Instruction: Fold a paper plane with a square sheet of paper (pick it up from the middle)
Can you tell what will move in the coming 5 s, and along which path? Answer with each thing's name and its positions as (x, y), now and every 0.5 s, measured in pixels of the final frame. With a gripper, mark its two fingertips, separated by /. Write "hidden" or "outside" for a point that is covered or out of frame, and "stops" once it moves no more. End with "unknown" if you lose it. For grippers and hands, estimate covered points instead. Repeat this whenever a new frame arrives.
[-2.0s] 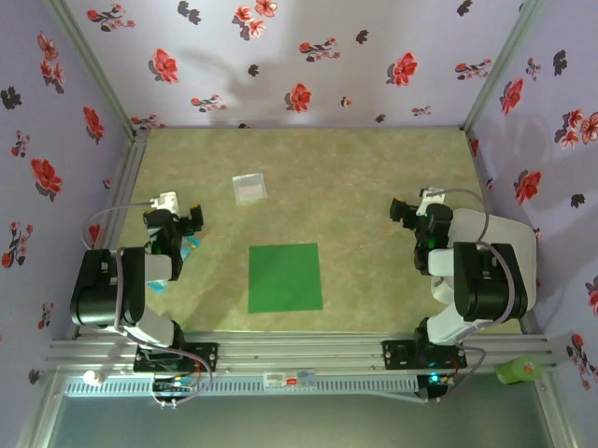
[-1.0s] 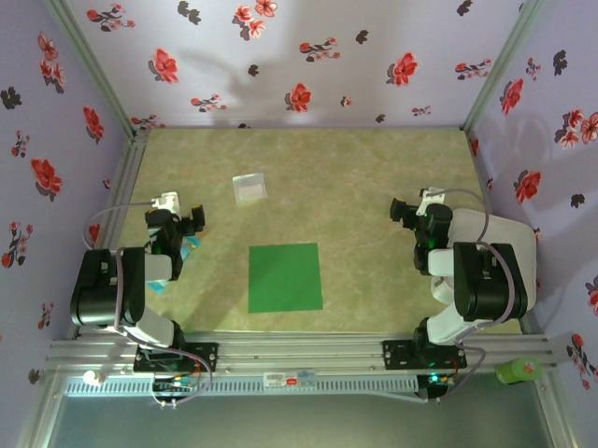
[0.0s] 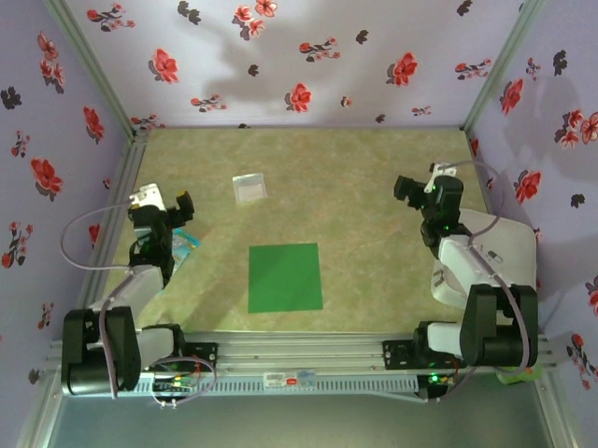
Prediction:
green paper sheet: (285, 277) (285, 277) (285, 277) (285, 277) (285, 277) (287, 270) (285, 263) stops
robot's left gripper: (146, 202)/(179, 193) (150, 211)/(178, 194) (192, 225)/(216, 208) (218, 241)/(245, 230) (189, 235)/(217, 220) (207, 232)/(229, 216) (220, 231)/(240, 217) (248, 243)/(269, 234) (270, 247)/(297, 249) (273, 255)/(300, 259) (273, 255)/(301, 259)
robot's right gripper: (405, 179)/(437, 187) (384, 183)/(406, 199) (340, 211)/(360, 227) (304, 241)/(325, 253) (281, 256)/(303, 265) (290, 250)/(311, 260) (288, 242)/(308, 254) (327, 225)/(346, 241) (342, 229)/(365, 247) (346, 226)/(369, 244) (344, 233)/(367, 251)

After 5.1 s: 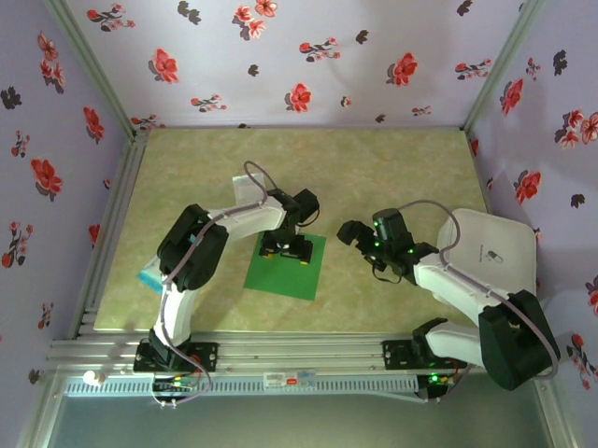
green paper sheet: (285, 263) (285, 263) (285, 262) (285, 262) (284, 262) (285, 261) (290, 256) (299, 245) (315, 236) (315, 245) (305, 253)
robot's left gripper: (274, 257)/(301, 261) (273, 259)/(301, 263) (273, 258)/(301, 263) (274, 258)/(300, 262) (274, 258)/(299, 262) (278, 257)/(295, 259) (284, 250)/(296, 251) (294, 232)/(305, 231) (307, 231)/(314, 226) (307, 242)/(314, 238) (291, 253)/(304, 248)
robot's right gripper: (343, 233)/(366, 252) (341, 235)/(364, 254) (340, 236)/(363, 254) (339, 234)/(361, 252) (340, 235)/(362, 253) (340, 232)/(363, 251) (340, 230)/(364, 249) (352, 218)/(376, 238) (347, 216)/(368, 235) (334, 217)/(351, 232) (333, 217)/(348, 232)

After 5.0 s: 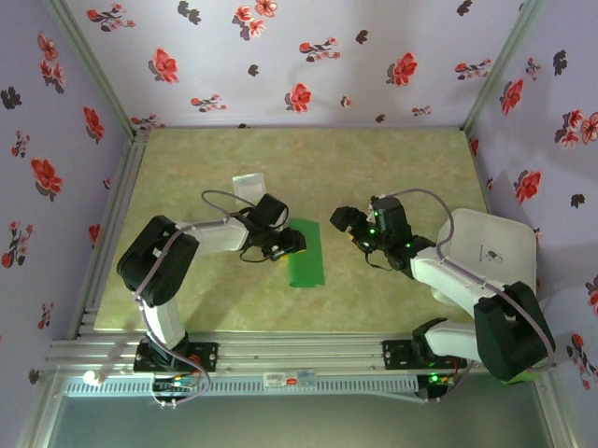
robot's left gripper: (291, 253)/(304, 248) (284, 253)/(300, 249) (280, 251)/(295, 248) stops
robot's right gripper: (333, 217)/(348, 232) (333, 219)/(348, 234) (332, 223)/(345, 236) (331, 224)/(345, 237) (331, 224)/(345, 238) (332, 227)/(346, 241) (332, 227)/(346, 241) (332, 228)/(345, 241) (331, 228)/(346, 241) (330, 231)/(344, 243) (317, 244)/(317, 244)

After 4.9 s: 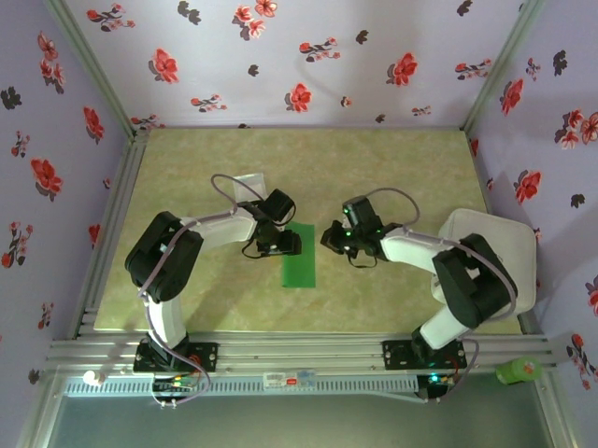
robot's left gripper: (279, 253)/(296, 252) (279, 253)/(296, 252) (279, 253)/(296, 252) (279, 253)/(296, 252) (271, 232)/(283, 228) (296, 239)/(296, 239) (294, 252)/(294, 252) (290, 256)/(290, 256) (294, 256)/(294, 256) (288, 267)/(288, 267) (296, 263)/(296, 262)
robot's right gripper: (323, 242)/(323, 242) (312, 252)/(312, 252) stops

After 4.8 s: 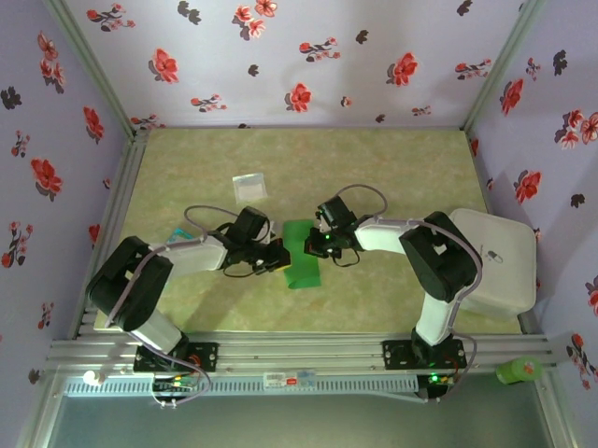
robot's left gripper: (291, 263)/(291, 263) (292, 273)/(292, 273) (291, 271)/(291, 270) (293, 279)/(293, 278) (293, 284)/(293, 284) (291, 293)/(291, 293) (285, 248)/(285, 248) (290, 249)/(290, 249) (289, 246)/(289, 246) (290, 237)/(290, 237) (286, 237)/(287, 237)

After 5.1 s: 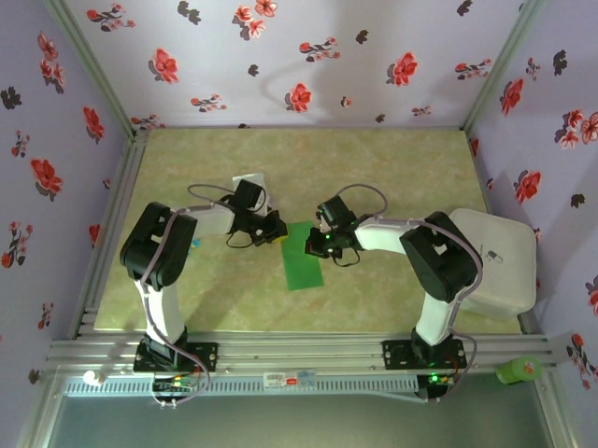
robot's left gripper: (287, 235)/(288, 235) (287, 234)/(288, 234) (282, 228)/(283, 227) (273, 215)/(275, 215) (285, 231)/(288, 230) (291, 241)/(293, 240) (287, 241)/(290, 240) (279, 235)/(281, 234) (288, 228)/(289, 228) (290, 235)/(290, 234) (284, 227)/(284, 227)

